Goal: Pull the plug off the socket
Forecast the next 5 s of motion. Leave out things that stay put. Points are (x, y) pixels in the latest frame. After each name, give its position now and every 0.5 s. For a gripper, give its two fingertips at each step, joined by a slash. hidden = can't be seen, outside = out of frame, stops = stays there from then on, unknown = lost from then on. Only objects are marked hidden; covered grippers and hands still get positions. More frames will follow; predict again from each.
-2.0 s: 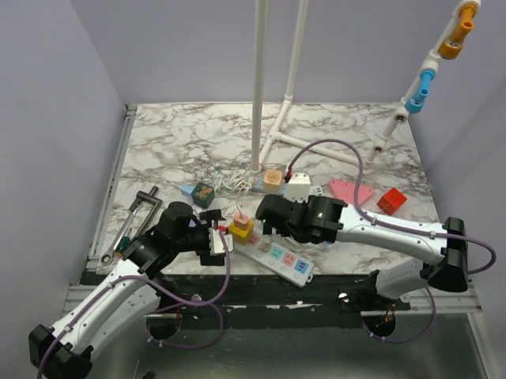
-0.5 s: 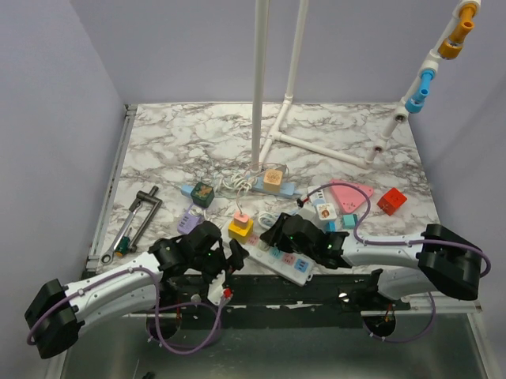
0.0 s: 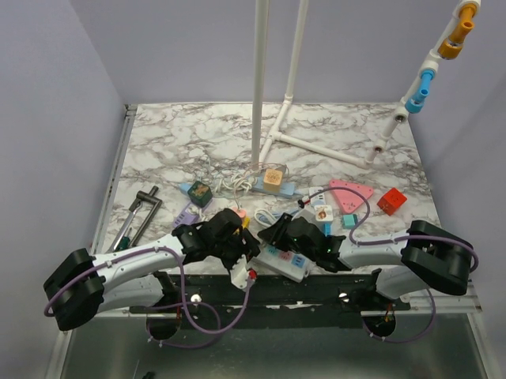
white coiled cable with plug: (274, 223) (277, 223) (278, 224) (282, 217) (286, 209) (292, 204) (291, 214) stops
robot's left gripper: (259, 245)/(247, 259) (254, 251)/(248, 259) (260, 250)/(249, 263) (255, 258)/(252, 261) (256, 258)/(253, 261) (252, 253)/(241, 269) (235, 228)/(229, 253) (218, 237)/(214, 261) (222, 235)/(217, 258) (218, 232)/(214, 256) (219, 233)/(214, 256)
robot's right gripper: (260, 233)/(266, 235) (264, 235)/(269, 237) (264, 237)/(270, 238) (264, 236)/(269, 237) (262, 229)/(266, 230) (275, 210)/(281, 212) (268, 205)/(289, 208) (246, 238)/(268, 224) (235, 243)/(252, 221) (232, 245)/(246, 225) (232, 241)/(243, 226)

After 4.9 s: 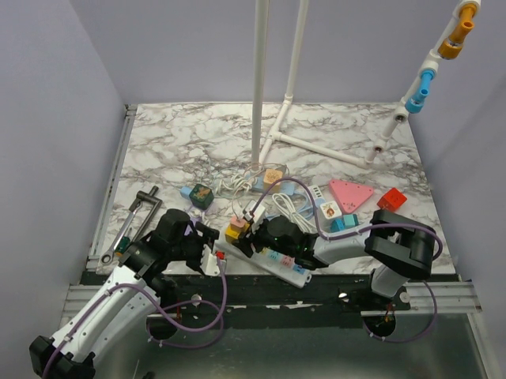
yellow cube socket: (236, 234) (235, 229) (233, 225) (231, 221) (230, 221) (232, 225) (234, 225) (238, 201) (245, 202) (250, 210) (257, 216)
small pink plug: (237, 224) (237, 218) (237, 212) (236, 207) (235, 206) (238, 209) (241, 209) (249, 188) (256, 188) (259, 196) (265, 200)
robot's left gripper: (218, 233)/(214, 256) (221, 227)/(217, 248) (220, 220)/(219, 236) (219, 224)/(218, 231) (217, 223)/(216, 229) (221, 231)/(219, 237) (223, 235)/(219, 241) (222, 241)/(219, 247) (224, 233)/(222, 240) (224, 218)/(219, 237) (210, 237)/(202, 260)
robot's right gripper: (232, 242)/(243, 226) (233, 232)/(245, 217) (230, 232)/(241, 218) (227, 230)/(238, 218) (227, 224)/(237, 212) (232, 232)/(240, 220) (233, 234)/(242, 222) (236, 204)/(247, 191) (242, 209)/(253, 197) (246, 217)/(257, 205) (256, 224)/(267, 211)

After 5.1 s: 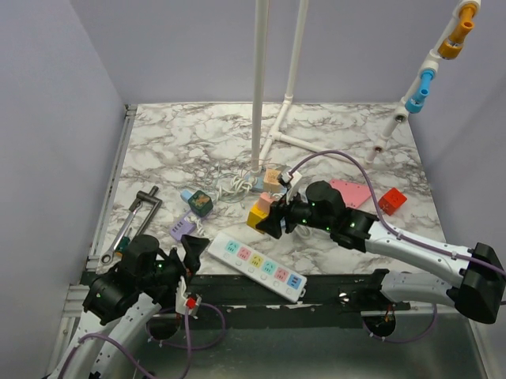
yellow cube socket: (259, 217) (248, 224) (241, 233) (236, 235) (233, 237) (236, 231) (234, 230) (231, 231) (228, 233) (232, 241) (238, 251)
small pink plug: (266, 201) (253, 209) (243, 220) (238, 224) (235, 225) (235, 221) stops
robot's left gripper: (209, 242)/(200, 266) (233, 203)/(231, 240) (240, 208)/(238, 245) (240, 208)/(239, 242) (240, 222)/(240, 232) (240, 217)/(240, 228) (238, 213)/(238, 224) (238, 216)/(237, 227) stops
robot's right gripper: (257, 225)/(269, 212) (247, 233)/(257, 216) (242, 247)/(250, 227) (236, 248)/(245, 226) (233, 248)/(243, 227) (235, 244)/(251, 213) (243, 245)/(257, 212) (228, 248)/(239, 213) (222, 243)/(229, 219) (224, 245)/(231, 222) (226, 252)/(233, 229)

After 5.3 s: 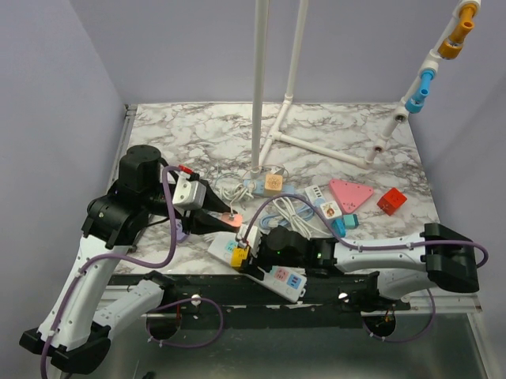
yellow cube socket: (241, 257) (274, 234) (311, 209) (349, 183) (364, 181) (376, 183) (385, 184) stops
small pink plug: (232, 219) (228, 203) (223, 184) (219, 165) (219, 166) (220, 169) stops
robot's left gripper: (238, 216)/(236, 227) (228, 176)/(231, 186) (227, 163)/(230, 170) (219, 151)/(223, 155) (217, 151)/(222, 154) (209, 149)/(227, 160) (204, 159)/(219, 175) (183, 169)/(202, 187) (151, 183)/(174, 196) (139, 201)/(160, 211) (139, 198)/(162, 211)
robot's right gripper: (239, 267)/(245, 247) (270, 223)/(285, 207) (331, 171)/(351, 176) (353, 167)/(371, 176) (366, 166)/(383, 176) (383, 174)/(398, 186) (385, 174)/(402, 188) (358, 149)/(384, 165) (243, 196)/(273, 188) (191, 231)/(213, 214) (186, 227)/(203, 214)

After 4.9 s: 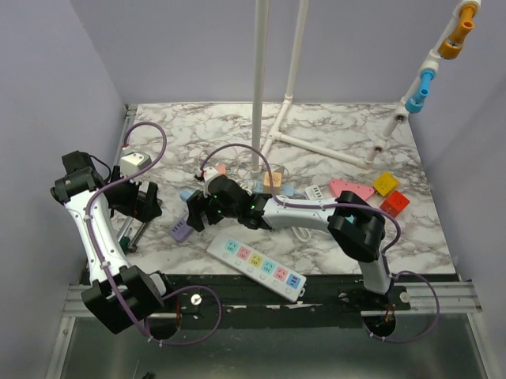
white power strip with coloured sockets: (258, 266) (258, 266) (258, 266) (263, 266) (262, 263) (260, 262) (252, 258) (251, 258) (252, 259) stops
dark green cube socket: (200, 203) (200, 202) (199, 202) (199, 201) (201, 195) (205, 189) (205, 182) (203, 184) (204, 185) stops
small light blue plug: (186, 195) (186, 195) (186, 195) (185, 198) (185, 194) (188, 188) (188, 179) (187, 183) (188, 184) (189, 186) (189, 188)
purple power strip: (187, 224) (187, 224) (188, 224) (192, 225) (192, 218) (192, 209) (191, 199) (192, 201) (193, 203) (195, 204) (196, 206)
robot's left gripper: (138, 199)/(161, 211) (139, 198)/(162, 211) (143, 197)/(165, 210) (165, 210)/(184, 228) (170, 208)/(184, 222) (172, 204)/(182, 208) (172, 203)/(181, 206) (172, 204)/(181, 205) (164, 183)/(178, 193) (182, 199)/(182, 231) (188, 205)/(181, 232)
robot's right gripper: (188, 224)/(206, 210) (189, 234)/(205, 223) (191, 232)/(199, 227) (196, 231)/(201, 228) (195, 221)/(200, 218) (199, 208)/(204, 205) (196, 200)/(201, 197) (196, 199)/(201, 197) (198, 197)/(203, 194) (199, 200)/(205, 198) (199, 204)/(205, 201)

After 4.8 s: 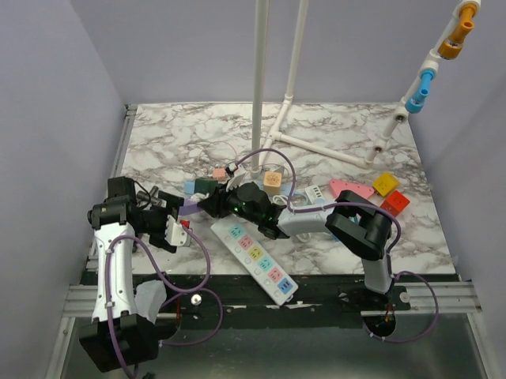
white power strip with coloured sockets: (255, 261) (257, 261) (260, 261) (263, 262) (262, 259) (270, 258) (281, 257) (270, 176) (311, 138) (308, 130) (306, 143)
dark green cube socket: (206, 187) (206, 190) (207, 192) (209, 195) (208, 203) stops
small light blue plug: (189, 187) (189, 190) (191, 191) (194, 192) (194, 198) (193, 197) (193, 195) (193, 195) (193, 195) (193, 195) (191, 202)
purple power strip: (196, 205) (197, 207) (198, 208) (200, 211) (199, 217) stops
robot's left gripper: (184, 202)/(179, 232) (192, 205)/(188, 219) (190, 210)/(188, 217) (193, 212)/(190, 220) (193, 217)/(189, 225) (193, 219)/(189, 226) (193, 215)/(190, 223) (193, 215)/(191, 223) (193, 216)/(191, 224) (193, 217)/(191, 225) (194, 217)/(194, 228)
robot's right gripper: (199, 202)/(205, 200) (199, 207)/(204, 204) (199, 210)/(204, 208) (203, 212)/(207, 210) (204, 208)/(209, 205) (208, 188)/(213, 186) (238, 186)/(244, 183) (276, 121)/(283, 120) (309, 65)/(317, 67) (315, 71)/(323, 73) (323, 79)/(330, 82)

